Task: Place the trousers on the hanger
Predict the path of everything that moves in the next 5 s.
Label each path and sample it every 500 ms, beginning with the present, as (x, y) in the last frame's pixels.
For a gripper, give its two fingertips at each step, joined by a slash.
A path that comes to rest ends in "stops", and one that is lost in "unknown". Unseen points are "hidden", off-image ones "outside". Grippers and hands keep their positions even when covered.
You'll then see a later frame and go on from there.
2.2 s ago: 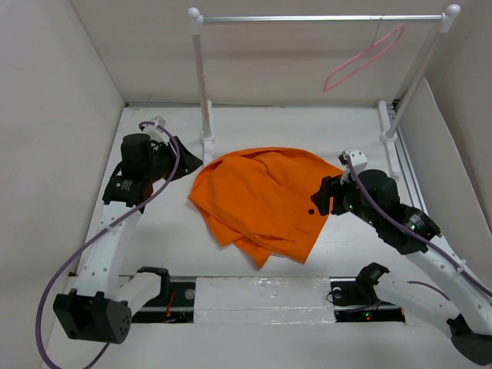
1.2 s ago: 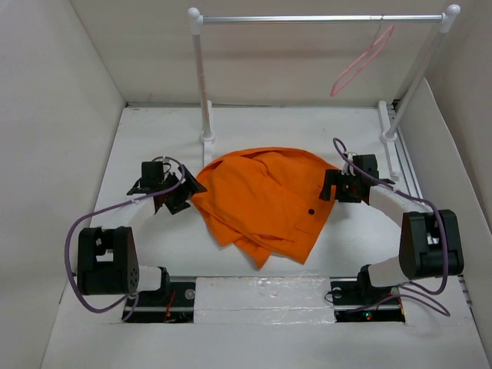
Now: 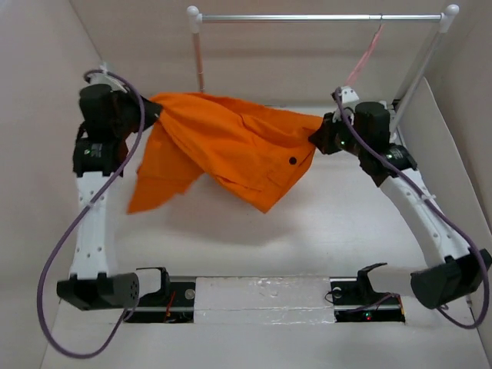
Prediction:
orange trousers: (224, 145) (251, 150) (261, 179) (261, 182) (259, 187) (259, 194) stops
pink hanger: (362, 62) (367, 62) (372, 58) (371, 56) (371, 54) (370, 52) (374, 55) (376, 60) stops
robot's left gripper: (159, 107)/(161, 106) (166, 142)/(187, 133) (176, 183)/(193, 173) (194, 212)/(209, 203) (200, 208)/(202, 207) (200, 231)/(208, 224) (163, 204)/(175, 188) (130, 214)/(140, 197) (125, 242)/(127, 226) (130, 233)/(131, 231) (107, 151)/(107, 148)
robot's right gripper: (313, 137)/(313, 137) (361, 149)/(367, 150) (321, 180)/(321, 180) (278, 227)/(288, 218) (281, 228)/(281, 228) (299, 263)/(299, 263) (291, 223)/(291, 223) (298, 204)/(306, 200) (292, 220)/(298, 214) (292, 212)/(298, 206) (303, 203)/(310, 198)

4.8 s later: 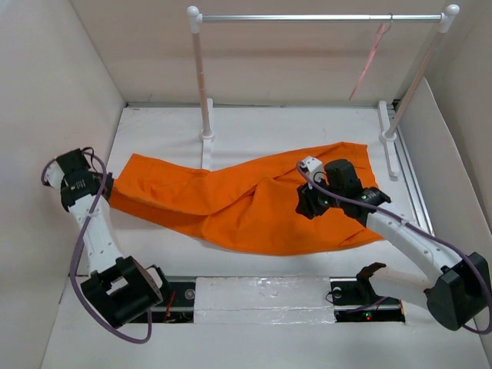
orange trousers: (259, 199) (257, 195) (254, 195) (254, 195) (256, 198) (258, 204) (258, 204) (258, 204) (258, 204) (269, 212) (269, 212)
pink hanger: (370, 61) (380, 59) (378, 63) (380, 62) (378, 62) (376, 63) (375, 63) (374, 59) (375, 62) (372, 61) (368, 60)
robot's left gripper: (109, 187)/(110, 184) (120, 103)/(121, 101) (141, 169)/(151, 154) (168, 202)/(169, 200) (171, 207)/(172, 205) (149, 203)/(150, 201) (234, 175)/(236, 174) (263, 225)/(271, 227) (259, 224)/(268, 227) (233, 197)/(247, 198) (177, 176)/(189, 168)
robot's right gripper: (296, 210)/(303, 204) (306, 200)/(315, 195) (300, 212)/(300, 212) (263, 224)/(263, 224) (265, 239)/(265, 239) (280, 255)/(280, 255) (324, 201)/(339, 201) (382, 215)/(398, 226) (384, 222)/(394, 230) (418, 230)/(419, 232) (353, 189)/(353, 189)

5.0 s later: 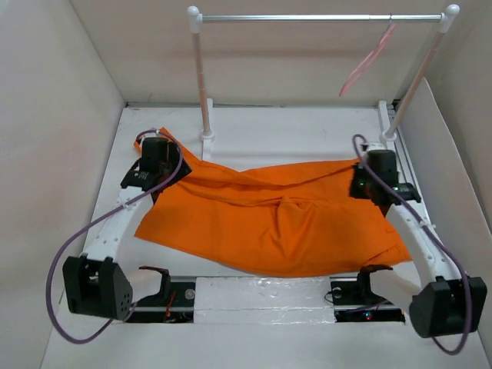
orange trousers: (269, 212) (269, 212) (269, 212) (269, 212) (269, 212) (269, 212) (267, 209) (266, 202) stops
robot's left gripper: (177, 176)/(189, 168) (170, 132)/(180, 125) (165, 137)/(174, 131) (164, 138)/(166, 138) (145, 130)/(147, 128) (137, 127)/(138, 125) (131, 120)/(133, 119) (124, 117)/(133, 109) (141, 167)/(154, 158) (141, 149)/(147, 143) (136, 157)/(144, 150)
robot's right gripper: (352, 189)/(352, 189) (276, 195)/(282, 190) (274, 195)/(280, 189) (281, 183)/(287, 177) (314, 174)/(325, 170) (349, 168)/(361, 176) (354, 157)/(354, 157) (352, 146)/(357, 151) (309, 153)/(309, 153) (214, 220)/(218, 214) (195, 242)/(197, 238)

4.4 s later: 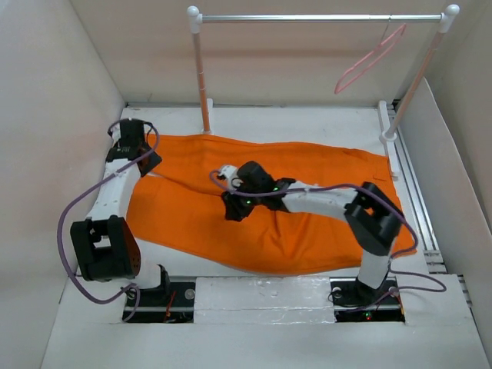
orange trousers: (266, 201) (265, 204) (265, 207) (264, 209) (255, 211) (250, 211) (250, 211) (251, 211) (256, 209) stops
robot's left gripper: (149, 168)/(155, 163) (133, 148)/(141, 141) (131, 162)/(137, 153) (139, 158)/(140, 156) (115, 138)/(118, 135) (123, 157)/(136, 148) (204, 169)/(206, 168) (203, 171)/(205, 170) (194, 169)/(196, 167) (189, 187)/(192, 186) (171, 210)/(172, 208)
robot's right gripper: (227, 217)/(231, 211) (193, 234)/(195, 230) (206, 235)/(210, 226) (225, 204)/(230, 195) (248, 185)/(254, 178) (290, 166)/(290, 166) (357, 174)/(372, 181) (379, 179)/(394, 188) (377, 184)/(377, 184) (405, 168)/(415, 177) (319, 171)/(319, 171)

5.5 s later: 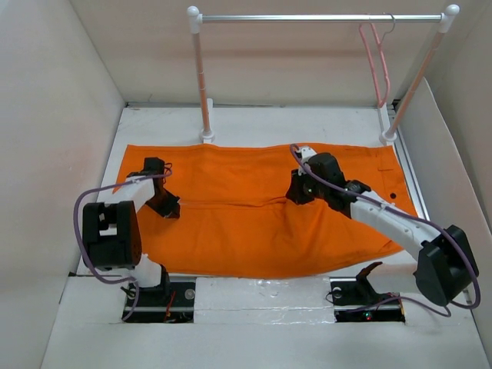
orange trousers: (258, 208) (258, 205) (258, 204) (255, 201) (255, 201) (256, 200) (257, 200) (259, 199) (265, 199) (267, 198) (266, 193)
robot's left gripper: (176, 217)/(177, 215) (153, 201)/(155, 199) (157, 216)/(158, 215) (140, 202)/(141, 200) (125, 238)/(128, 227) (130, 245)/(132, 227) (140, 241)/(140, 237) (134, 222)/(135, 219) (153, 208)/(154, 206) (168, 194)/(169, 193) (138, 181)/(139, 179)
robot's right gripper: (287, 195)/(287, 195) (291, 183)/(295, 182) (286, 193)/(290, 191) (288, 194)/(292, 192) (289, 205)/(290, 204) (289, 207)/(291, 206) (294, 203)/(296, 202) (323, 200)/(330, 199) (374, 214)/(380, 218) (405, 237)/(413, 247) (391, 237)/(397, 245)

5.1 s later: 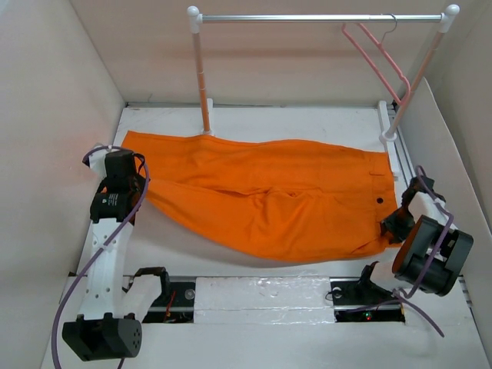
orange trousers: (266, 192) (261, 192) (258, 182) (255, 165) (254, 159) (251, 158) (251, 158) (254, 173) (265, 193) stops
robot's left gripper: (135, 183)/(137, 181) (138, 187)/(139, 185) (124, 188)/(126, 186) (118, 158)/(119, 156) (123, 146)/(142, 134) (169, 179)/(187, 170) (172, 195)/(190, 184) (184, 186)/(185, 185) (180, 206)/(189, 199) (143, 187)/(153, 175) (143, 190)/(150, 178)
robot's right gripper: (384, 235)/(390, 243) (375, 236)/(379, 241) (399, 211)/(399, 211) (393, 151)/(393, 151) (371, 144)/(383, 153) (356, 173)/(367, 180) (355, 177)/(355, 177) (375, 209)/(375, 209) (388, 210)/(394, 217) (329, 196)/(329, 196) (290, 220)/(296, 215)

